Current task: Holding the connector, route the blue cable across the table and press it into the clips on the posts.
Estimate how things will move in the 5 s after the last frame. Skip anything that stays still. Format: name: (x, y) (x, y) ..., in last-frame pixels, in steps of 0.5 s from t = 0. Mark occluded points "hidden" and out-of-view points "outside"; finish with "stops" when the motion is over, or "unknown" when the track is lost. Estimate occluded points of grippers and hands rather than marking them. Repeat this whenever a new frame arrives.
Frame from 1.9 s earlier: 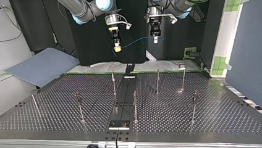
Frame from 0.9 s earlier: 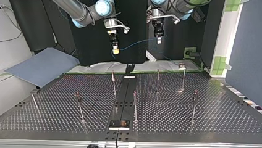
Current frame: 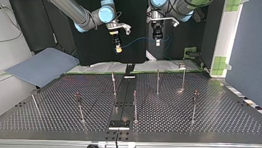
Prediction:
blue cable: (153, 43) (158, 47) (163, 51) (168, 55) (171, 57) (174, 62) (177, 67) (182, 75) (185, 80) (187, 82) (188, 82)
robot's left gripper: (157, 45) (161, 49) (166, 56) (176, 54) (189, 53) (188, 62) (194, 68) (205, 78) (206, 89) (212, 90) (209, 89)
robot's right gripper: (119, 49) (128, 58) (138, 60) (141, 64) (145, 67) (147, 71) (153, 76) (159, 84) (160, 87) (163, 89) (164, 90)

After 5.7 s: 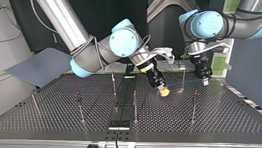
blue cable: (186, 81) (186, 80) (188, 83) (190, 86) (193, 89) (192, 89) (190, 90) (189, 92) (190, 94) (192, 94) (192, 93)
robot's left gripper: (206, 84) (205, 86) (209, 92) (215, 98) (220, 102) (218, 110) (217, 114) (218, 115) (222, 113) (222, 107) (221, 97)
robot's right gripper: (164, 89) (163, 85) (162, 86) (163, 89) (162, 91) (160, 93) (157, 95) (153, 98) (149, 99) (151, 98) (154, 98)

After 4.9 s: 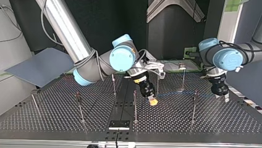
blue cable: (192, 93) (191, 93) (189, 93) (188, 93) (188, 94) (188, 94) (188, 95) (188, 96) (188, 94) (188, 87) (184, 81)
robot's left gripper: (223, 99) (211, 88) (205, 88) (204, 87) (190, 91) (184, 98) (181, 105) (181, 106) (183, 101) (188, 91) (178, 75)
robot's right gripper: (153, 99) (154, 98) (150, 98) (150, 98) (150, 98) (150, 98) (150, 98) (151, 98) (152, 97) (153, 88) (152, 83)

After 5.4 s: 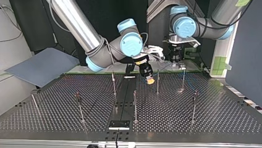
blue cable: (181, 76) (181, 75) (179, 73) (178, 73) (177, 74) (177, 76) (177, 77) (177, 79) (176, 81) (175, 83) (174, 84)
robot's left gripper: (173, 66) (172, 68) (170, 66) (165, 67) (166, 71) (167, 72) (167, 73) (169, 77) (169, 78) (171, 85) (174, 89)
robot's right gripper: (150, 78) (149, 69) (144, 63) (143, 61) (141, 64) (140, 66) (141, 70) (139, 71) (137, 72) (134, 74) (131, 80)

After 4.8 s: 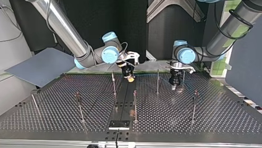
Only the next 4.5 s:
blue cable: (174, 84) (175, 84) (174, 83) (174, 80) (174, 77) (173, 75) (172, 74) (170, 75) stops
robot's left gripper: (173, 89) (175, 88) (176, 86) (175, 77) (170, 73) (163, 71) (154, 67) (147, 70) (144, 71) (144, 73)
robot's right gripper: (131, 77) (134, 83) (131, 84) (129, 82) (127, 82) stops

